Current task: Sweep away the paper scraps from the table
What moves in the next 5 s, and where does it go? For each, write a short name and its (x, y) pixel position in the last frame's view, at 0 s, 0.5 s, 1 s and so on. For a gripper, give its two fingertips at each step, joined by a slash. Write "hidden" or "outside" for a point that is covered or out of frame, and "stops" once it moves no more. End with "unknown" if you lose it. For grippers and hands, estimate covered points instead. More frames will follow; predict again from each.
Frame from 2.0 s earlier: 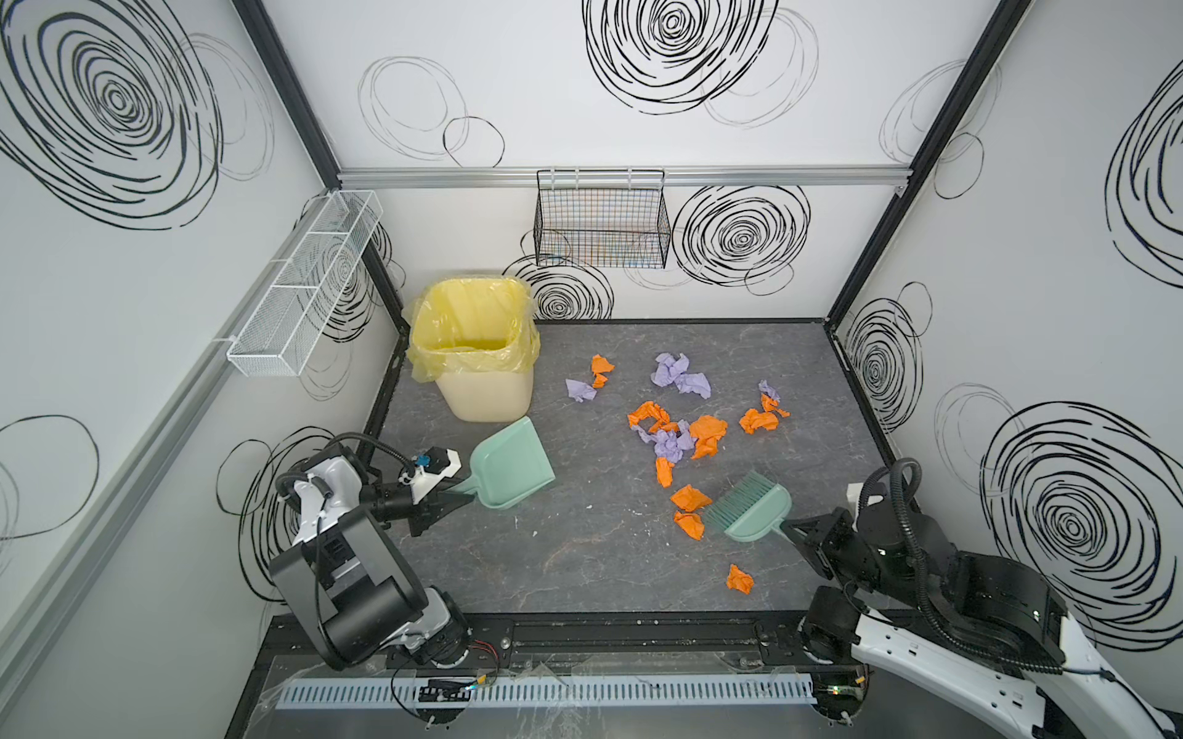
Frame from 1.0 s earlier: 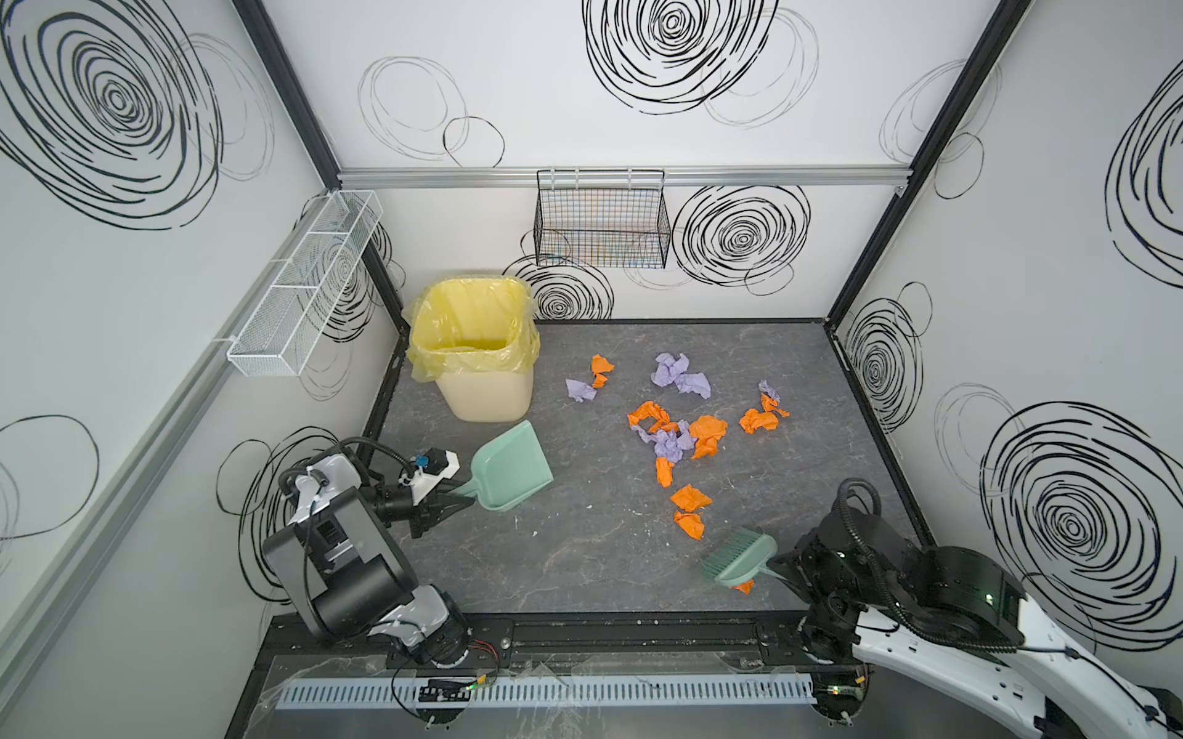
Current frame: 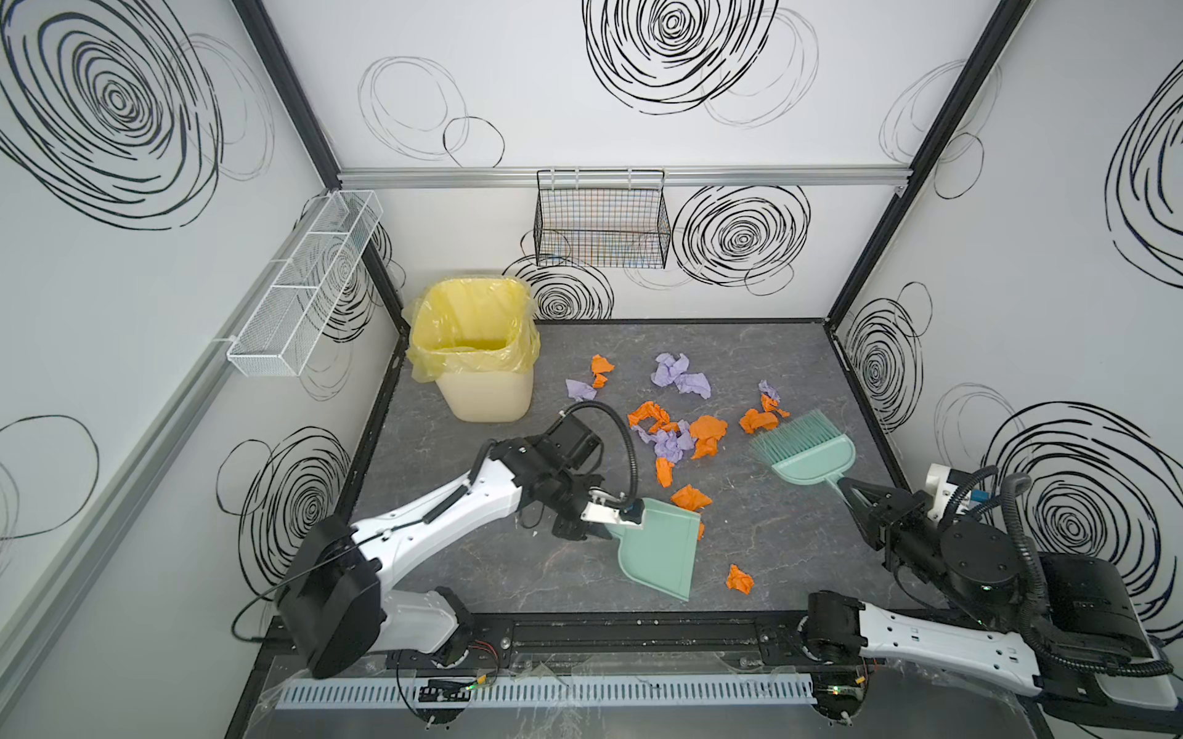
green dustpan: (654, 547) (699, 525) (723, 539) (727, 550) (722, 544) (697, 488) (675, 428) (614, 408) (573, 403) (573, 407) (566, 410)
green hand brush: (810, 453) (808, 453) (815, 449) (816, 450) (814, 452) (813, 454) (807, 447) (780, 433) (761, 408) (770, 350) (756, 324)
orange paper scrap: (739, 580) (739, 580) (739, 580) hidden hidden hidden (702, 484) stops
orange paper scrap: (689, 525) hidden hidden hidden hidden (684, 503) stops
robot's left gripper: (615, 521)/(612, 534) (659, 500)/(657, 513) (683, 512)/(680, 525) (691, 522)/(688, 535) (684, 518)/(681, 531) (661, 473)/(660, 484) (646, 426)/(647, 439) (538, 413)/(543, 424) (530, 417)/(534, 428) (530, 417)/(535, 428) (522, 423)/(527, 434)
robot's right gripper: (836, 481)/(837, 484) (835, 483)/(835, 487) (843, 480)/(843, 483) (844, 480)/(844, 484) (841, 484)/(841, 487) (841, 485)/(841, 488) (834, 484)/(835, 487) (806, 463)/(806, 465) (798, 459)/(798, 460) (763, 390)/(768, 392) (739, 361)/(744, 362)

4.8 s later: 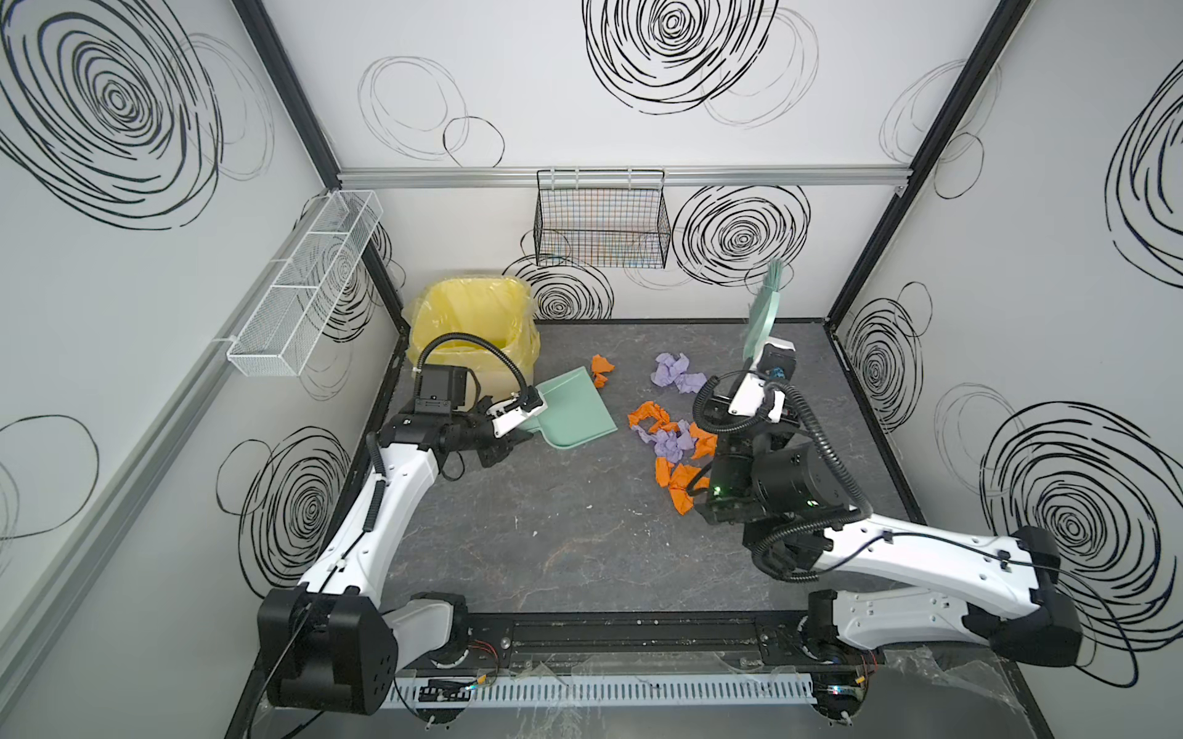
green dustpan: (569, 410) (561, 410) (556, 411) (556, 413) (557, 411) (558, 400) (558, 391) (558, 388) (557, 389) (552, 392) (547, 395)
green hand brush: (762, 321) (747, 327) (745, 332) (767, 327) (786, 321) (793, 334) (788, 341) (776, 340) hidden hidden (726, 394)
orange paper scrap: (664, 471) (664, 471) (664, 471) (664, 471) (664, 471) (664, 471) (664, 471) (664, 471) (661, 473) (651, 480) (640, 487)
orange paper scrap: (708, 434) hidden hidden hidden hidden hidden (708, 434) (708, 434) (703, 437) (685, 445) (669, 454)
orange paper scrap: hidden hidden (758, 421) (758, 421) (758, 421) (758, 421) (758, 421) (758, 421) (750, 423) (719, 430) (696, 436)
purple paper scrap: (669, 442) hidden hidden (669, 442) (669, 442) (669, 442) (669, 442) (669, 442) (665, 444) (648, 453) (632, 462)
robot's left gripper: (526, 423)/(531, 434) (516, 423)/(521, 434) (514, 424)/(519, 435) (514, 427)/(519, 437) (515, 426)/(521, 436) (516, 412)/(522, 422) (519, 403)/(525, 413) (518, 403)/(524, 413) (515, 403)/(521, 412) stops
robot's right gripper: (749, 363)/(754, 364) (724, 368)/(728, 368) (709, 365)/(712, 364) (751, 371)/(753, 369) (753, 338)/(755, 336) (770, 347)/(772, 345) (768, 334)/(772, 332) (767, 364)/(771, 363) (786, 384)/(790, 384) (753, 408)/(756, 407) (717, 396)/(720, 395)

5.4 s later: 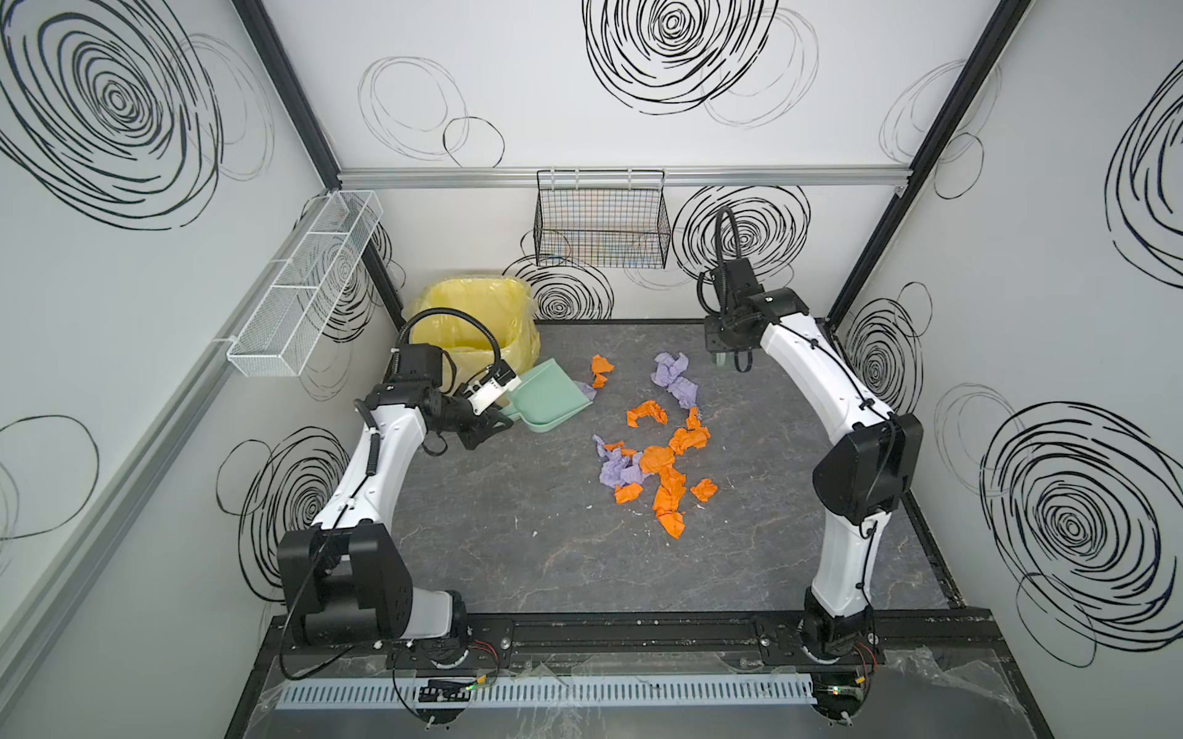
green dustpan: (543, 397) (541, 412) (540, 418) (539, 416) (538, 414) (537, 416) (537, 425) (537, 443) (536, 456) (538, 466) (559, 486)
green hand brush: (723, 347) (688, 346) (675, 333) (652, 331) (614, 356) (639, 379) (647, 384) (600, 394) (594, 420) (623, 438) (678, 386)
orange paper scrap: (647, 414) (647, 414) (647, 414) (647, 414) (647, 414) (654, 418) (666, 425) (667, 425) hidden hidden (668, 427)
small orange paper scrap: (693, 421) (693, 421) (693, 421) (693, 421) (693, 421) (700, 423) (710, 425) stops
orange paper scrap: (601, 371) (601, 371) (601, 371) (601, 372) (603, 378) (622, 404) (644, 418) (646, 417) (648, 417) (649, 412) hidden
purple paper scrap: (580, 390) (580, 390) (580, 390) (580, 390) (581, 393) (583, 408) (583, 416) (583, 417) hidden hidden (624, 446)
purple paper scrap: (669, 368) (640, 369) (630, 369) (630, 371) (633, 372) (659, 376) (688, 386) hidden hidden hidden hidden
purple paper scrap: (682, 392) (682, 392) (682, 393) (682, 394) (683, 394) (686, 395) hidden (712, 406) hidden hidden hidden
robot's left gripper: (504, 413)/(510, 422) (501, 433)/(506, 442) (500, 433)/(506, 442) (501, 433)/(507, 441) (498, 432)/(504, 441) (498, 433)/(505, 441) (501, 444)/(507, 453) (499, 454)/(505, 463) (495, 467)/(500, 476) (499, 477)/(505, 486) (522, 494)/(526, 504)
robot's right gripper: (724, 338)/(728, 338) (692, 332)/(694, 334) (693, 364)/(696, 365) (651, 319)/(653, 321) (620, 352)/(622, 354) (658, 390)/(659, 393) (680, 381)/(682, 383) (604, 389)/(606, 390) (608, 422)/(610, 424) (643, 434)/(645, 435) (691, 375)/(694, 376)

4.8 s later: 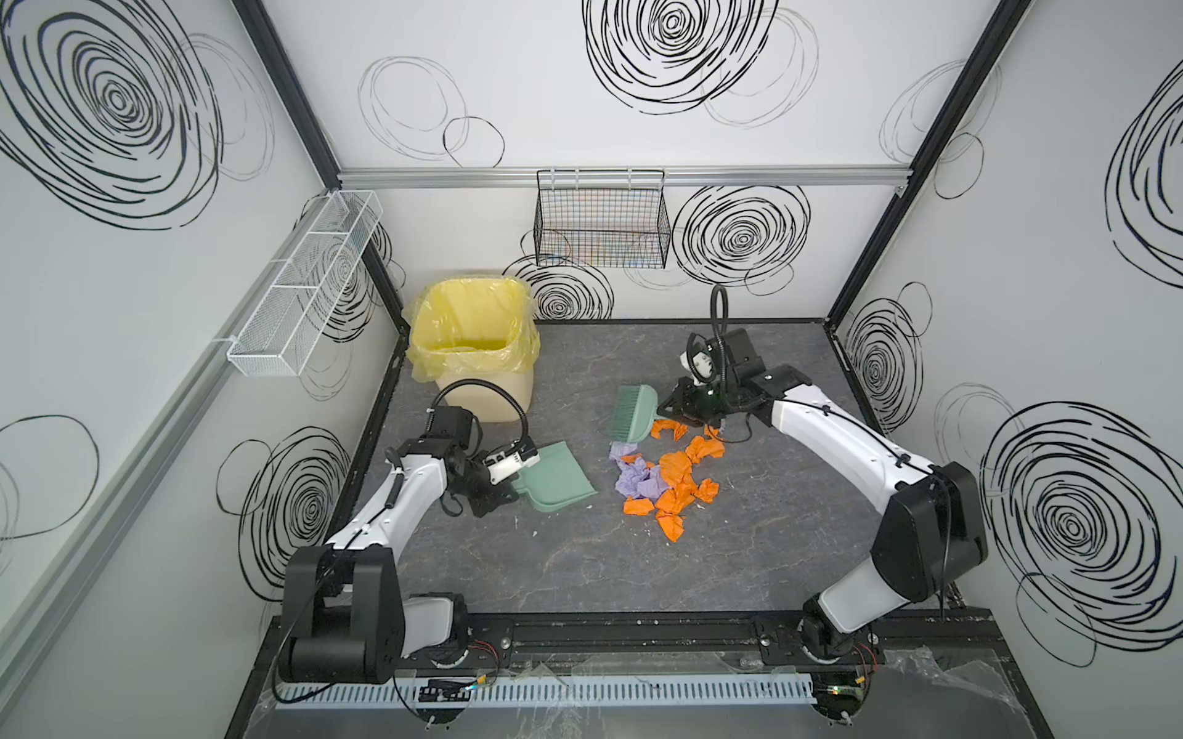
green dustpan: (549, 479) (575, 497) (579, 493) (588, 492) (601, 491) (609, 489) (612, 486) (610, 479) (623, 447) (608, 406) (557, 353)
green hand brush: (638, 414) (737, 344) hidden (715, 418) (693, 436) (658, 462) (640, 466) (667, 443) (715, 401) (719, 414) (716, 417)
orange paper scrap: (706, 490) (706, 490) (706, 490) (707, 490) (705, 498) (695, 515) stops
orange paper scrap: (677, 495) (677, 495) (677, 495) (678, 497) (676, 506) (666, 519) stops
orange paper scrap: (671, 527) (671, 527) (671, 527) (671, 527) (671, 536) (667, 553) stops
orange paper scrap: (638, 506) (638, 506) (638, 506) (642, 506) (649, 506) (654, 507) (660, 508) (656, 501) (664, 490) stops
orange paper scrap: (675, 467) (675, 467) (675, 467) (676, 469) (668, 474) (642, 478) (616, 477) (619, 460) (625, 423) (612, 380) (557, 327)
orange paper scrap: (669, 429) (667, 425) (667, 425) (663, 426) (646, 438) (616, 457) (590, 449) (588, 449) hidden (591, 447) (591, 447)
orange paper scrap: (704, 447) (704, 447) (704, 447) (710, 462) (707, 477) (694, 494) stops
small orange paper scrap: (712, 432) (713, 429) (713, 429) (720, 444) (715, 459) (693, 472) stops
orange paper scrap: hidden (649, 416) (649, 416) (646, 418) (633, 427) (611, 434) (599, 423) (599, 418) (601, 418) hidden (601, 418)
purple paper scrap: (623, 447) (625, 443) (625, 443) (625, 443) (609, 440) (590, 443) hidden hidden hidden (534, 458) (534, 458)
purple paper scrap: hidden (691, 392) (691, 392) hidden hidden hidden hidden (627, 425) stops
purple paper scrap: hidden (719, 403) (719, 403) (707, 428) (689, 454) (662, 478) (638, 491) (628, 480) (640, 445) (628, 401) (574, 347)
purple paper scrap: (640, 480) (640, 480) (640, 480) (641, 480) (637, 481) (622, 484) (610, 495) (608, 488) (615, 458) (601, 421) (549, 367)
robot's left gripper: (512, 486)/(516, 496) (537, 500)/(540, 511) (541, 498)/(545, 508) (550, 499)/(554, 510) (562, 495)/(566, 505) (568, 491)/(572, 502) (572, 488)/(575, 498) (570, 478)/(574, 488) (578, 452)/(582, 463) (565, 416)/(570, 427) (509, 363)/(515, 374)
robot's right gripper: (660, 411)/(662, 412) (743, 335)/(746, 335) (743, 361)/(746, 360) (715, 407)/(717, 405) (687, 426)/(689, 423) (653, 452)/(656, 449) (634, 455)/(637, 453) (668, 429)/(672, 428) (728, 404)/(731, 404) (732, 415)/(735, 415) (728, 422)/(732, 422)

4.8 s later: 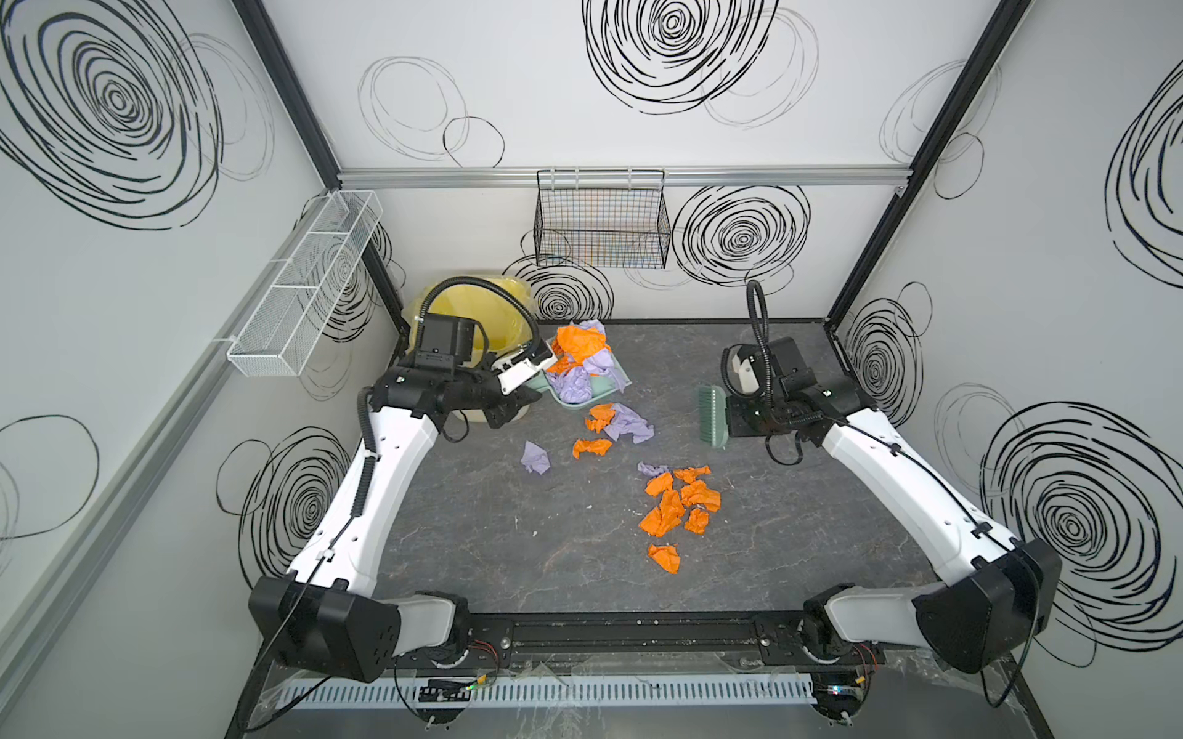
green dustpan: (580, 369) (523, 329) (464, 296) (456, 298) (444, 294) (428, 275) (466, 345) (504, 409) (534, 427) (534, 441) (540, 455)
green hand brush: (717, 416) (714, 419) (712, 419) (711, 422) (701, 424) (637, 429) (552, 450) (563, 466) (630, 462) (616, 393) (636, 409)
orange paper scrap: (580, 344) (522, 301) (468, 266) hidden hidden hidden hidden hidden hidden hidden hidden
orange paper scrap: (591, 447) (591, 447) (591, 447) (591, 447) (591, 447) (591, 447) (591, 447) (601, 446) (619, 442) stops
orange paper scrap: (601, 418) (601, 418) (601, 418) (601, 418) (601, 418) (601, 418) hidden (601, 418) (601, 418) (601, 419) (632, 442)
purple paper scrap: (534, 458) (534, 458) (534, 458) (534, 458) (534, 458) (534, 458) hidden hidden hidden (628, 464) (636, 479)
purple paper scrap: (628, 425) (628, 425) (628, 425) (628, 425) (628, 425) (628, 425) (628, 425) (628, 425) (638, 418) (638, 418) (661, 433)
purple paper scrap: (597, 364) (540, 322) (482, 290) (484, 308) (486, 321) hidden hidden hidden hidden hidden hidden
purple paper scrap: (573, 384) (514, 342) (455, 307) (468, 316) (479, 323) hidden hidden hidden hidden hidden hidden
robot's left gripper: (534, 384)/(540, 395) (475, 341)/(481, 352) (417, 302)/(424, 313) (409, 317)/(413, 330) (405, 293)/(406, 306) (372, 264)/(378, 278) (424, 368)/(430, 382) (455, 424)/(460, 437) (489, 432)/(493, 445) (491, 447)/(495, 459) (494, 471)/(498, 483)
robot's right gripper: (729, 419)/(733, 419) (726, 422)/(730, 422) (725, 423)/(728, 423) (723, 426)/(727, 426) (720, 427)/(724, 427) (658, 431)/(661, 430) (559, 437)/(562, 438) (579, 460)/(581, 461) (651, 458)/(653, 458) (630, 384)/(632, 385) (644, 410)/(646, 412)

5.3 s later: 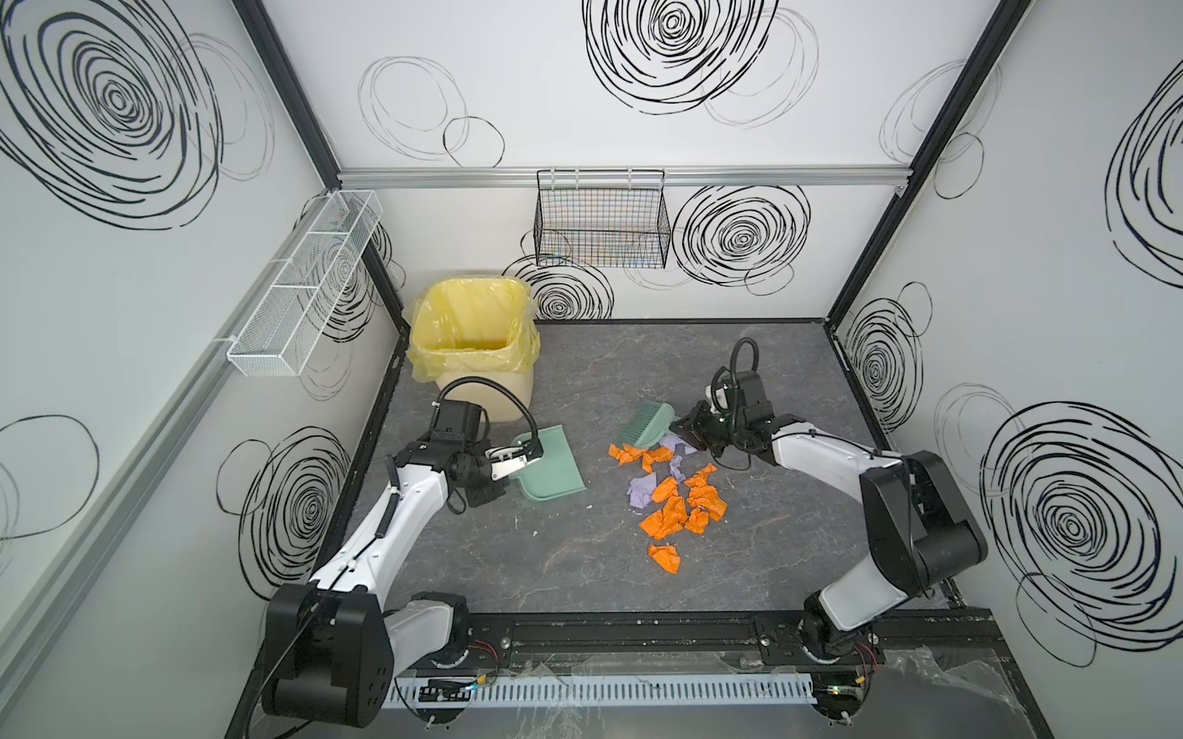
green dustpan: (543, 464) (550, 464) (551, 466) (551, 467) (553, 471) (563, 476) (575, 476) (579, 475) (585, 475) (592, 475) (595, 473)
green hand brush: (651, 427) (655, 451) (674, 523) (678, 530) (672, 483) (707, 440) (745, 391) (715, 402) (671, 432) (635, 453) (619, 462)
orange paper scrap: (664, 521) (664, 521) (664, 520) (664, 517) hidden (665, 460) (665, 460) (664, 466) (659, 487) (653, 519) (653, 527)
orange paper scrap: (665, 558) (665, 558) (664, 556) (662, 552) hidden hidden (664, 488) (664, 492) (667, 507) (671, 527) (673, 534)
orange paper scrap: (665, 490) (665, 490) hidden (665, 475) (664, 439) (664, 432) (664, 432) (659, 438) (650, 459) (642, 489) (638, 501)
orange paper scrap: (654, 458) (649, 456) (649, 456) (646, 449) (640, 431) (640, 429) (640, 429) (636, 432) (625, 448) (610, 476) (606, 486)
purple paper scrap: (641, 490) (641, 490) (641, 490) (640, 479) (636, 454) (636, 451) (636, 451) (633, 454) (618, 467) (591, 485) (586, 490)
purple paper scrap: (677, 443) (680, 437) (680, 436) (681, 429) (684, 412) (686, 412) (686, 412) (682, 420) (653, 434) (594, 439) (575, 432)
robot's left gripper: (504, 469)/(508, 481) (509, 470)/(513, 482) (511, 472)/(515, 483) (512, 471)/(515, 482) (513, 476)/(516, 487) (526, 482)/(529, 493) (538, 478)/(540, 488) (541, 477)/(544, 488) (546, 477)/(549, 488) stops
robot's right gripper: (669, 428)/(672, 430) (679, 432)/(682, 432) (694, 524)/(696, 523) (702, 519)/(705, 519) (691, 472)/(694, 472) (735, 453)/(739, 453) (751, 365)/(755, 364) (703, 392)/(706, 391) (663, 424)/(666, 421) (627, 441)/(630, 439) (618, 445)/(621, 443)

